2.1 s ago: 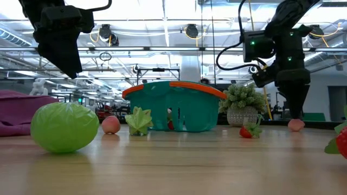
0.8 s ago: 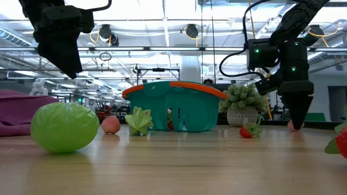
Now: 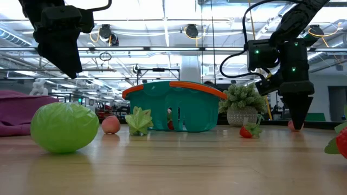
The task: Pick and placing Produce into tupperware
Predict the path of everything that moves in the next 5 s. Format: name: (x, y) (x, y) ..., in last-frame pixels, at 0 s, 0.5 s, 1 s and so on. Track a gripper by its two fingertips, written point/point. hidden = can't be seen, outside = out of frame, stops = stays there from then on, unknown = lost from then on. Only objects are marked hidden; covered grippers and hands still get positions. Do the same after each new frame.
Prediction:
small pink peach: (296, 125) (294, 120) (239, 74) hidden hidden hidden hidden hidden hidden hidden hidden
robot's left gripper: (75, 78)/(80, 73) (75, 78)/(81, 73) (77, 77)/(83, 73) (78, 77)/(82, 73) (79, 77)/(83, 73) (79, 77)/(83, 73) (79, 77)/(83, 73) (80, 77)/(84, 73) (80, 77)/(84, 73) (80, 77)/(84, 73) (92, 73)/(95, 65)
robot's right gripper: (299, 127)/(299, 126) (296, 121)/(296, 121) (237, 76)/(238, 78) (200, 78)/(200, 81) (198, 96)/(198, 97) (196, 94)/(196, 96) (199, 106)/(199, 108) (197, 106)/(197, 107) (197, 106)/(197, 108) (194, 103)/(194, 106) (183, 28)/(183, 38)

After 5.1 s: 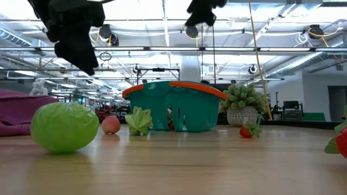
small pink peach: (111, 125) (111, 125) (110, 125) hidden hidden hidden hidden hidden hidden hidden (95, 116)
robot's left gripper: (94, 76)/(97, 69) (101, 108)/(101, 110) (113, 112)/(115, 115) (111, 114)/(113, 113) (96, 94)/(97, 81) (85, 104)/(87, 92) (79, 126)/(82, 119) (84, 129)/(86, 123) (84, 129)/(87, 124) (85, 128)/(87, 125) (89, 126)/(89, 124)
robot's right gripper: (186, 12)/(185, 24) outside/(192, 3) outside/(192, 3) outside/(192, 3) outside/(193, 4) outside/(193, 4) outside/(192, 3) outside/(190, 2) stops

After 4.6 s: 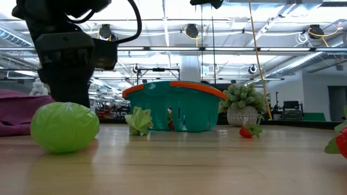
small pink peach: hidden (95, 116) (111, 67) (136, 66) (162, 80) hidden hidden hidden hidden hidden hidden
robot's left gripper: (86, 127)/(87, 124) (89, 124)/(90, 121) (105, 67)/(107, 62) (139, 48)/(141, 45) (160, 79)/(162, 78) (162, 96)/(164, 94) (160, 103)/(163, 101) (158, 104)/(161, 102) (157, 105)/(162, 101) (157, 66)/(161, 60) (128, 67)/(136, 59)
robot's right gripper: outside/(190, 1) outside/(190, 1) outside outside/(188, 4) outside/(197, 2) (196, 0)/(201, 2) stops

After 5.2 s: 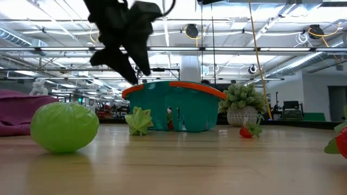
green starfruit: (139, 121) (139, 121) (139, 121) (144, 121) (148, 121) (154, 121) (157, 121) (157, 121) (157, 121) (153, 121) (146, 120)
robot's left gripper: (138, 84)/(150, 75) (135, 95)/(153, 86) (128, 103)/(146, 96) (135, 108)/(154, 100) (133, 109)/(157, 98) (135, 116)/(158, 106) (137, 119)/(160, 109) (144, 105)/(167, 96) (157, 99)/(180, 86) (165, 103)/(188, 89) (165, 113)/(189, 99)

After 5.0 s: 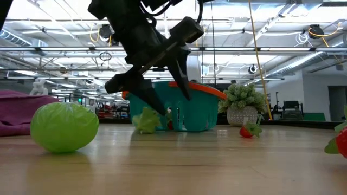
robot's left gripper: (165, 113)/(189, 99) (162, 104)/(184, 93) (149, 109)/(171, 101) (148, 108)/(170, 102) (147, 108)/(167, 102) (131, 98)/(150, 92) (128, 98)/(147, 94) (124, 100)/(142, 95) (129, 99)/(146, 94) stops

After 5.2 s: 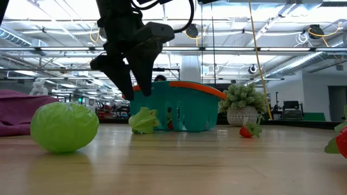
green starfruit: (144, 121) (144, 121) (155, 121) (160, 121) stops
robot's left gripper: (132, 100)/(147, 96) (134, 101)/(156, 95) (133, 118)/(154, 115) (135, 120)/(158, 116) (139, 120)/(164, 113) (118, 122)/(143, 118) (76, 118)/(95, 124) (71, 84)/(88, 89) (61, 43)/(79, 39) (55, 39)/(69, 38) (59, 37)/(70, 36)
robot's right gripper: outside/(202, 1) outside/(202, 1) outside/(200, 0) outside/(201, 1) outside/(201, 1) (197, 1)/(201, 5) outside outside/(199, 0) outside (138, 12)/(136, 26) (137, 68)/(144, 74)

